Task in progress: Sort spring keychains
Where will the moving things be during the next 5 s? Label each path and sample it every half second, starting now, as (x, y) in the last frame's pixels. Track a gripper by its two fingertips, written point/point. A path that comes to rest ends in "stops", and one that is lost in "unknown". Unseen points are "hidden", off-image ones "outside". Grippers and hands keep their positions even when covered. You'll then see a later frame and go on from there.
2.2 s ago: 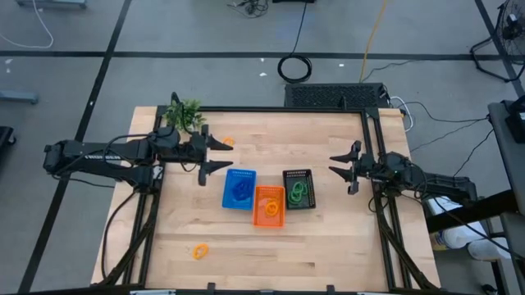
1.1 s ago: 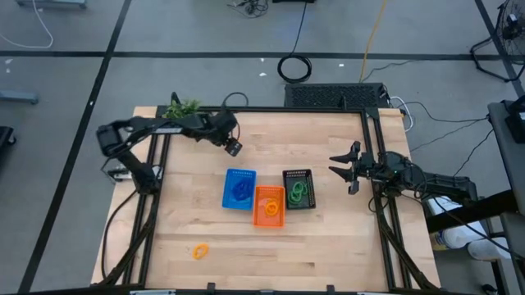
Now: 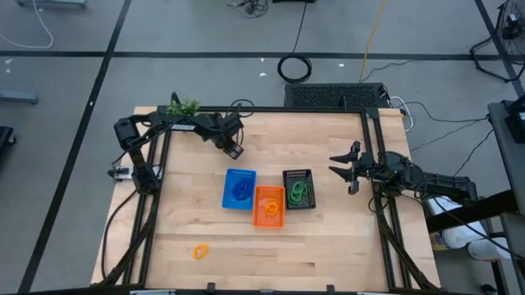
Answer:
orange spring keychain: hidden hidden hidden hidden (245, 154) (256, 181) (263, 197) (268, 202) (268, 209) (266, 217) (266, 217)
robot's left gripper: (225, 147)/(228, 150) (226, 149)/(226, 149) (228, 147)/(228, 148) (233, 142)/(233, 142) (241, 152)/(241, 153) (253, 189)/(253, 189) (261, 207)/(261, 207) (264, 204)/(264, 206) (266, 202)/(264, 208) (254, 200)/(252, 206) (215, 220)/(214, 226)

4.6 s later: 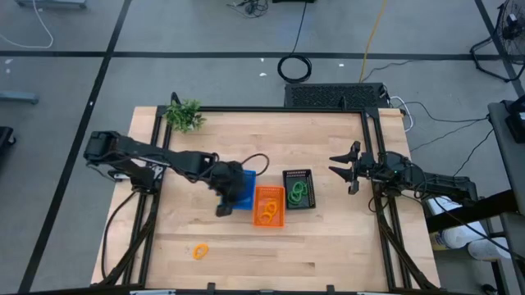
orange spring keychain: (200, 251) (200, 251) (200, 251) (200, 251) (200, 251) (201, 251) (208, 245) (223, 235) (243, 222) (262, 203) (269, 200)
robot's left gripper: (242, 200)/(241, 206) (211, 224)/(211, 231) (200, 238)/(200, 245) (202, 241)/(201, 249) (200, 243)/(199, 250) (200, 242)/(200, 246) (205, 243)/(205, 243) (221, 232)/(221, 232) (242, 219)/(242, 219) (260, 197)/(260, 198) (268, 197)/(267, 197)

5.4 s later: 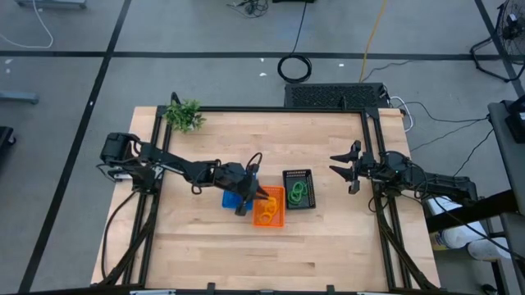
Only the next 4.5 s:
robot's left gripper: (268, 197)/(268, 199) (269, 192)/(267, 199) (228, 165)/(227, 173) (190, 155)/(187, 164) (204, 161)/(202, 169) (185, 158)/(183, 166) (189, 163)/(187, 171) (195, 166)/(193, 173) (204, 172)/(202, 179) (206, 174)/(205, 181)

